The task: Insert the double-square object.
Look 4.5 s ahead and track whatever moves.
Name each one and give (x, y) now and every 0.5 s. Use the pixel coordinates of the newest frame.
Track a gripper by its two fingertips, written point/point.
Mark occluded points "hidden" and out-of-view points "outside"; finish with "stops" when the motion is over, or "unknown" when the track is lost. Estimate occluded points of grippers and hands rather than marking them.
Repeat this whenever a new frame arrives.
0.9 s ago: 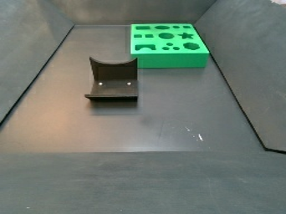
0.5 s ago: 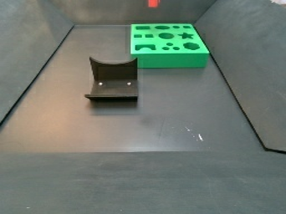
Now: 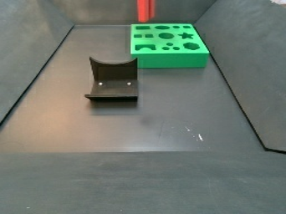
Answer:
red double-square peg: (146, 4) (146, 6) (145, 8) (145, 9) (144, 10) (144, 11) (143, 13) (142, 17) (142, 18) (142, 19)
robot gripper: outside outside outside outside outside outside (143, 2)/(143, 0) (142, 10)/(142, 7) (142, 13)/(142, 10) (143, 15)/(143, 12)

